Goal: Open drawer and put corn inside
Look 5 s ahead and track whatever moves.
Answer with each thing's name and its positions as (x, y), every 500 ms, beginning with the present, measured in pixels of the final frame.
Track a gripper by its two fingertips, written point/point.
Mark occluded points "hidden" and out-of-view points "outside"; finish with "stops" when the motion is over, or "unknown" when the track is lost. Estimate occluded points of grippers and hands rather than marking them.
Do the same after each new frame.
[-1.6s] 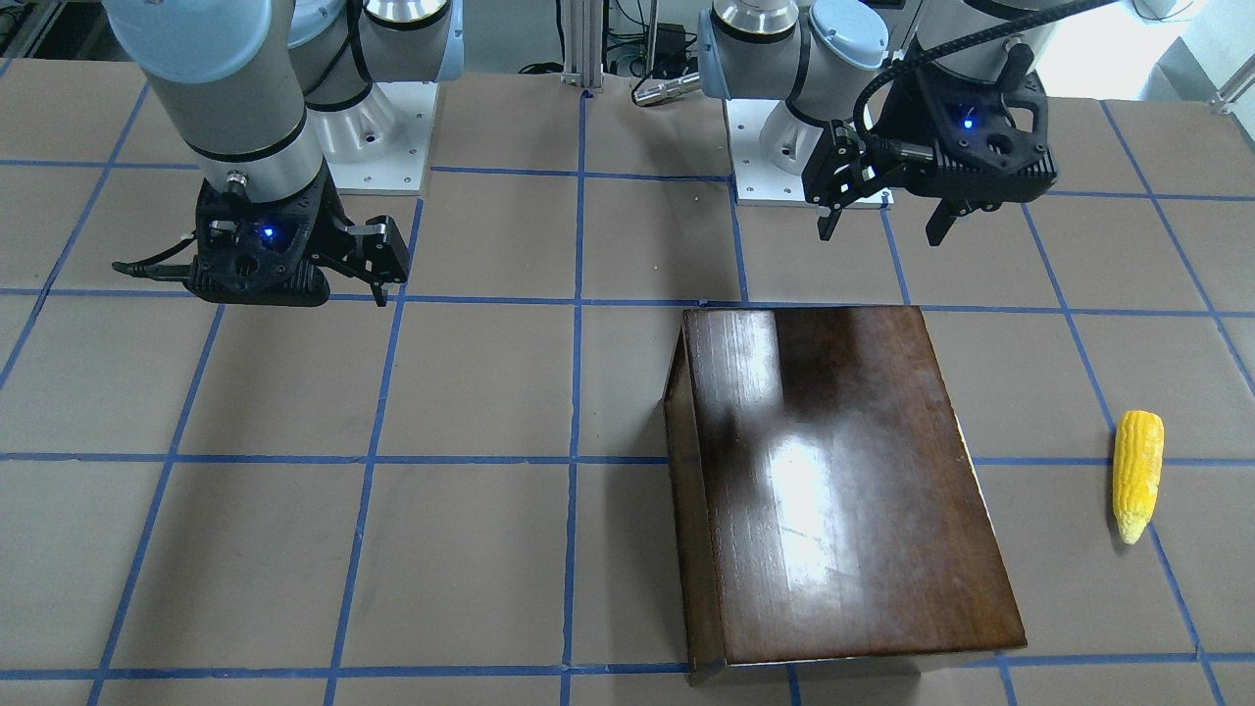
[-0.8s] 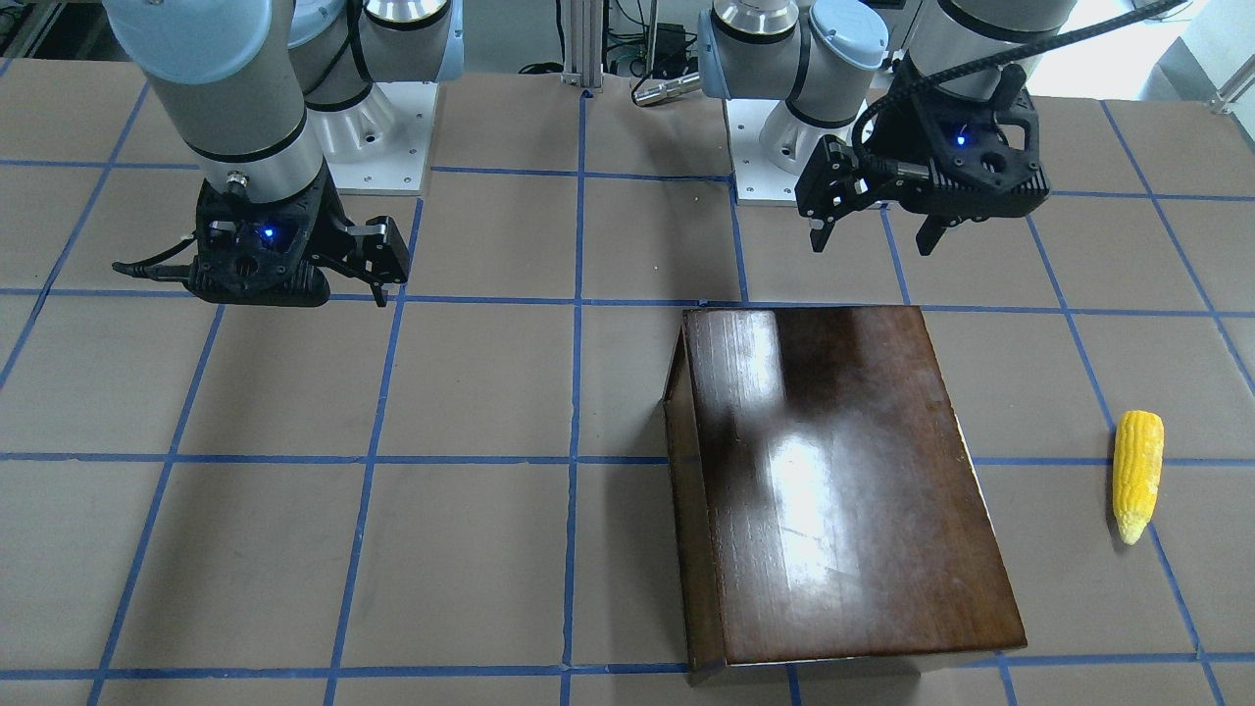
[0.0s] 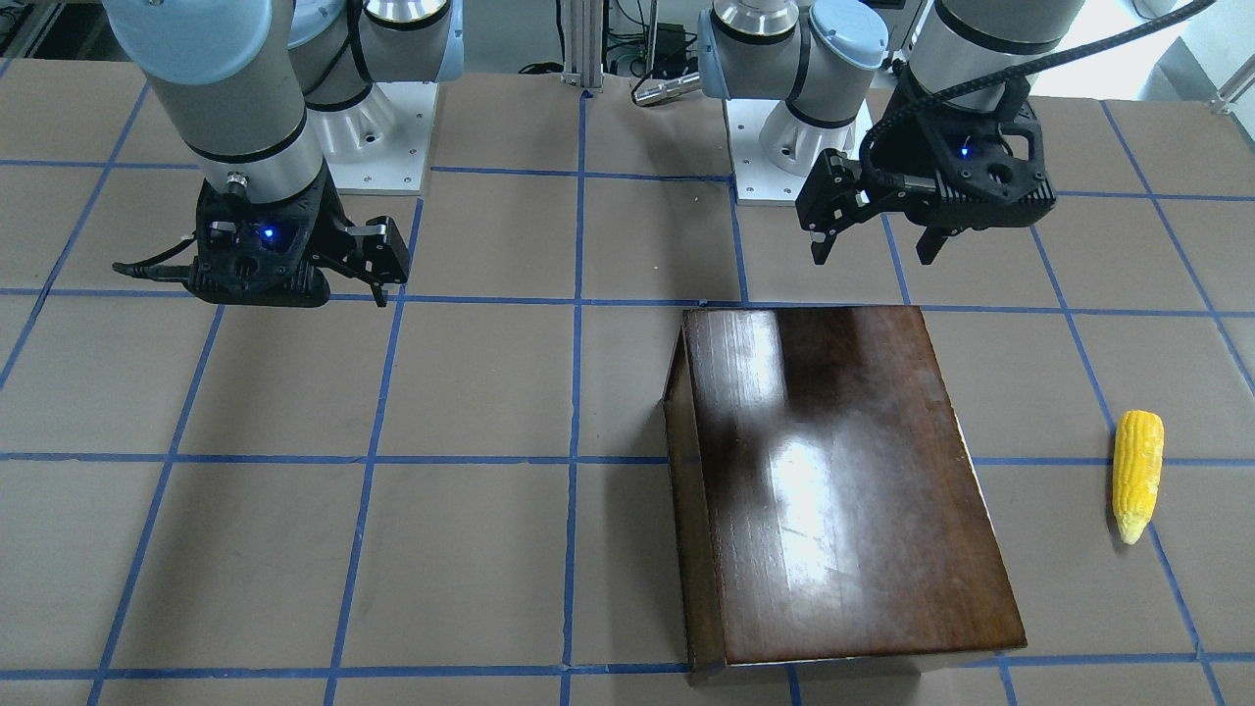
robot's left gripper: (916, 259)/(820, 259) (926, 266)/(830, 265) (998, 315)/(905, 310) (1078, 360)/(1000, 353) (1082, 403)/(1014, 393) (1061, 440)/(999, 431) (1049, 459)/(992, 451) (1043, 467)/(988, 463) (1032, 474)/(979, 468) (1025, 479)/(973, 470) (1019, 483)/(967, 473)

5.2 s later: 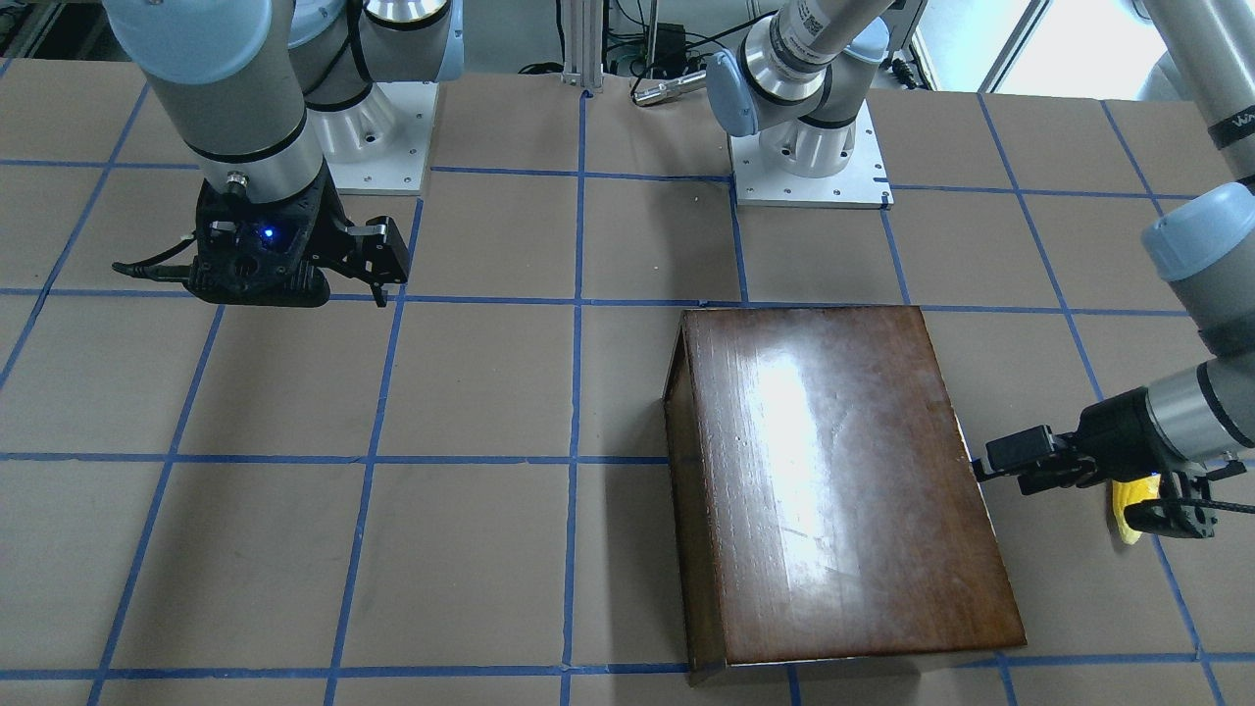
wooden drawer with white handle: hidden hidden hidden hidden (900, 475) (912, 475) (926, 475) (937, 475) (949, 474) (964, 473) (978, 472)
robot's left gripper: (1015, 485)/(964, 475) (1009, 488)/(959, 478) (1002, 490)/(954, 480) (1001, 489)/(952, 480) (1006, 486)/(955, 479) (1020, 484)/(966, 477) (1032, 481)/(977, 475) (1048, 481)/(990, 476) (1058, 479)/(998, 474) (1073, 475)/(1013, 471) (1092, 468)/(1034, 467)

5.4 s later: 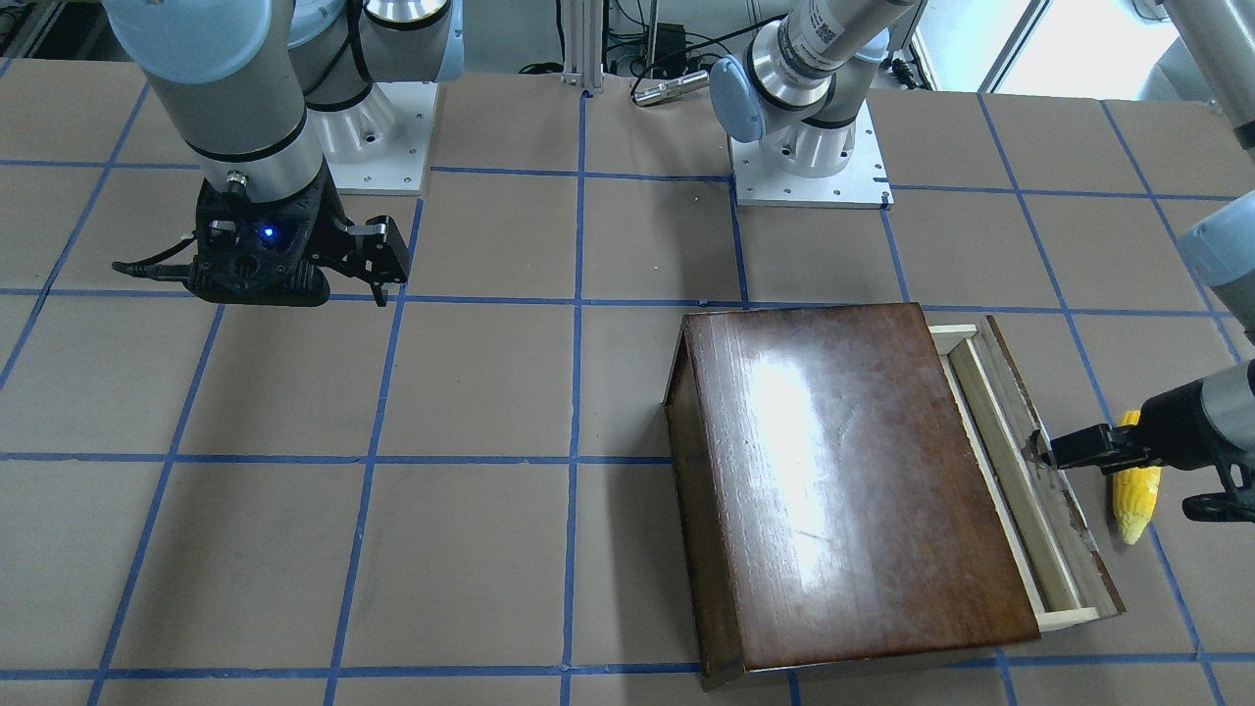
robot's left gripper: (1096, 467)/(1037, 466) (1103, 464)/(1045, 464) (1111, 461)/(1054, 461) (1111, 461)/(1054, 461) (1113, 460)/(1056, 460) (1145, 452)/(1084, 451) (1195, 430)/(1125, 422) (1215, 431)/(1144, 418) (1196, 453)/(1126, 444) (1180, 452)/(1113, 446) (1174, 459)/(1109, 454)

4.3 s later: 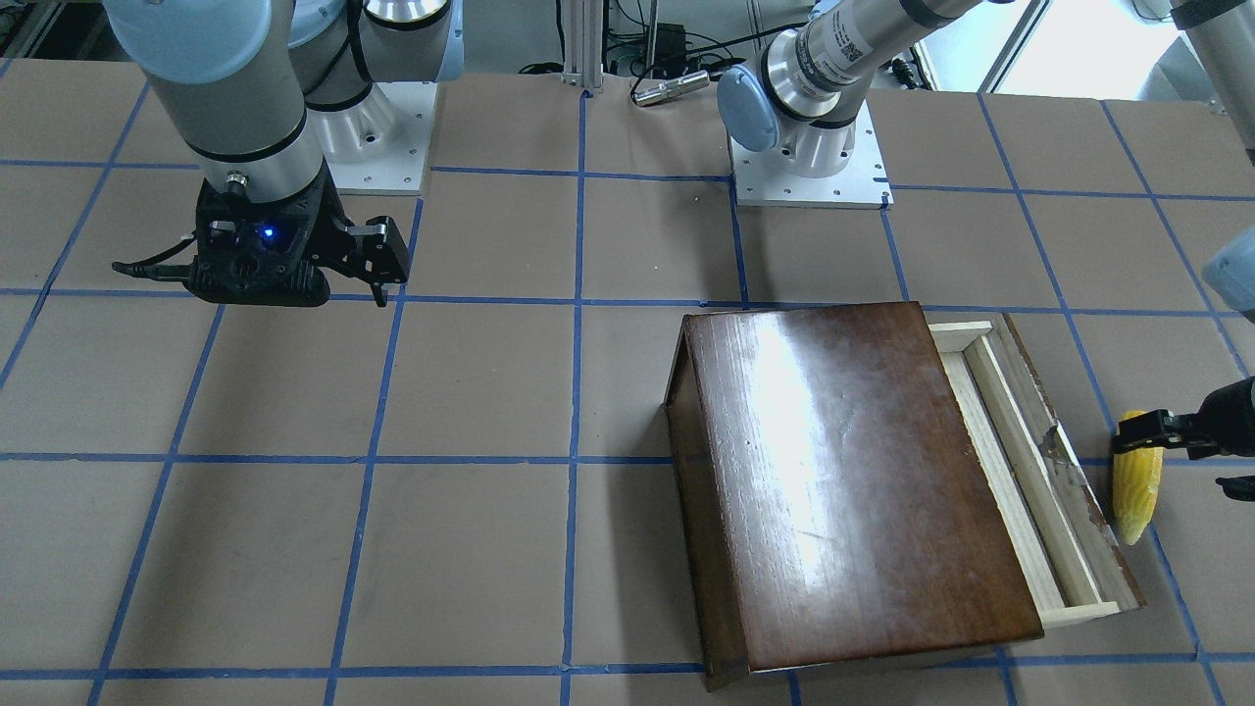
yellow corn cob: (1137, 475) (1137, 475) (1138, 475) (1141, 476) (1145, 478) (1153, 478) (1170, 476) (1210, 454) (1204, 442) (1175, 439) (1101, 457)
robot's left gripper: (1185, 453)/(1116, 447) (1176, 455)/(1110, 450) (1172, 470)/(1107, 463) (1165, 471)/(1106, 464) (1147, 471)/(1119, 468) (1145, 470)/(1124, 467) (1164, 467)/(1142, 465) (1202, 449)/(1180, 446) (1211, 430)/(1186, 427) (1148, 429)/(1121, 429) (1084, 447)/(1061, 450)

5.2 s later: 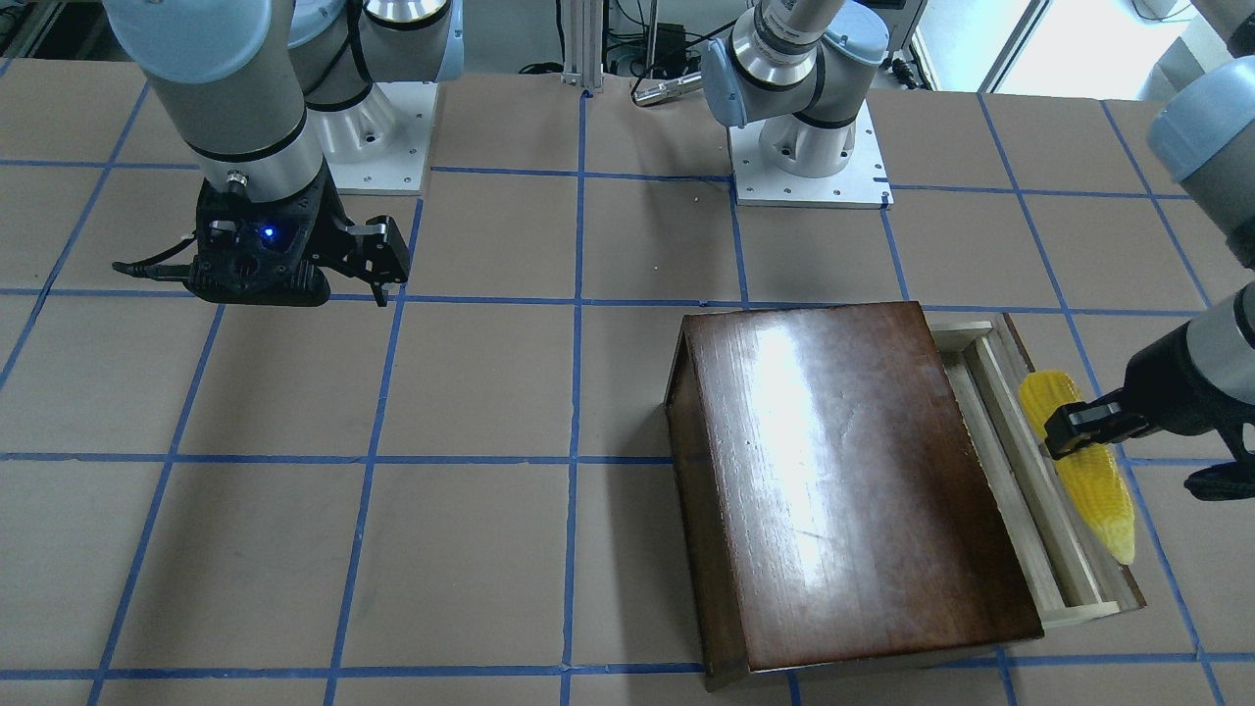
yellow corn cob: (1079, 463) (1050, 466) (1023, 469) (1013, 469) (1004, 469) stops
robot's left gripper: (1071, 446)/(1049, 450) (1037, 443)/(1017, 447) (1049, 438)/(996, 449) (1078, 423)/(1004, 437) (1078, 382)/(994, 391) (958, 309)/(861, 305) (902, 234)/(802, 227) (933, 247)/(828, 244) (960, 269)/(857, 269) (958, 262)/(855, 260) (947, 266)/(846, 263)

